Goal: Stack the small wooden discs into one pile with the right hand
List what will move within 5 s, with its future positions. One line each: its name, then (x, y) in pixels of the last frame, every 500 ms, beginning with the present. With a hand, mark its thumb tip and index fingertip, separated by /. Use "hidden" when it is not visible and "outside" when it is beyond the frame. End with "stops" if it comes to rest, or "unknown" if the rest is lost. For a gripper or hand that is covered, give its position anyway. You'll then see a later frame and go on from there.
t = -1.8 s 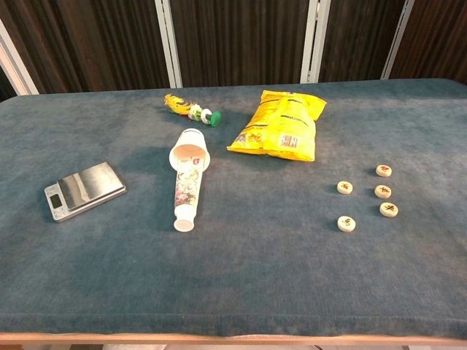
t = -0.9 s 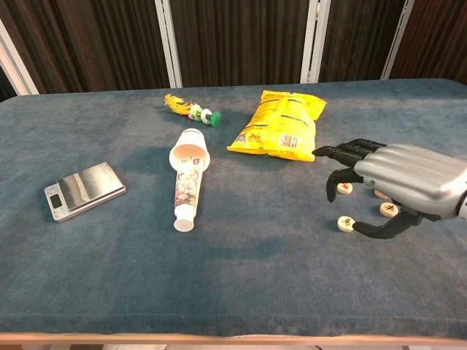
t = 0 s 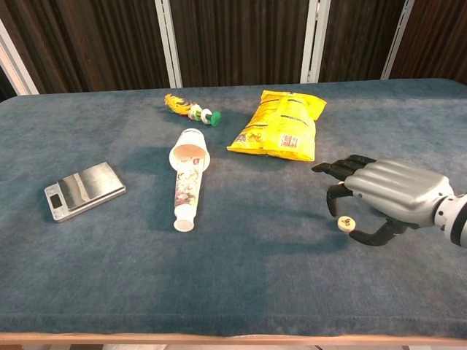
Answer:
wooden disc with black character: (347, 224) (347, 224) (365, 207) (393, 201) (394, 204) (391, 205) stops
wooden disc with black character: hidden hidden (383, 192) (383, 192) (383, 192) (383, 192) (383, 192) (383, 192) (383, 192) (384, 192) (387, 183)
right robot hand: (350, 234)/(334, 215) (350, 233)/(338, 219) (368, 216)/(356, 202) (395, 210)/(383, 196) (397, 213)/(385, 199) (401, 207)/(383, 188) (399, 191)/(382, 173) (397, 194)/(381, 178) (392, 198)/(374, 184) (389, 200)/(374, 188) (390, 191)/(378, 179)

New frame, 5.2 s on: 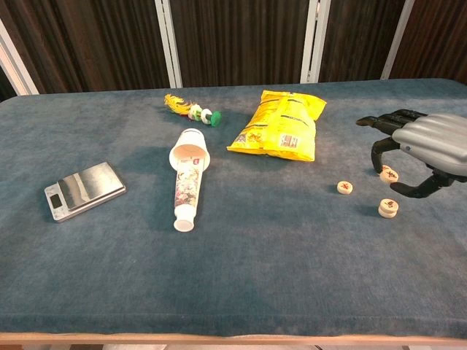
wooden disc with black character: (389, 176) (397, 193) (394, 201) (390, 203) stops
wooden disc with red character: (344, 187) (344, 187) (344, 187) (344, 187) (344, 187) (344, 187) (344, 187) (344, 187) (346, 180) (380, 186) (394, 193)
right robot hand: (391, 186)/(379, 172) (400, 202)/(387, 189) (398, 210)/(385, 197) (396, 211)/(379, 195) (400, 189)/(379, 168) (369, 178)/(352, 159) (351, 190)/(338, 174) (346, 194)/(336, 182) (346, 189)/(337, 177) (381, 196)/(370, 182) (395, 202)/(384, 188)

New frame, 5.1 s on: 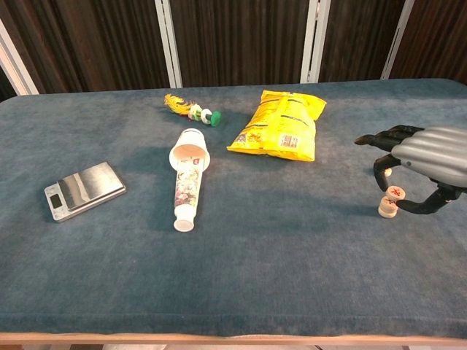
wooden disc with red character: (384, 171) (384, 171) (384, 171) (384, 171) (384, 171) (384, 171) (384, 171) (376, 164) (394, 180) (398, 190) (395, 193)
right robot hand: (397, 203)/(385, 190) (397, 207)/(381, 192) (406, 185)/(389, 168) (407, 164)/(392, 148) (392, 170)/(379, 156) (386, 176)/(375, 163) (385, 178)/(377, 167) (378, 172)/(369, 160) (398, 188)/(385, 176) (402, 198)/(389, 185) (400, 200)/(384, 186)

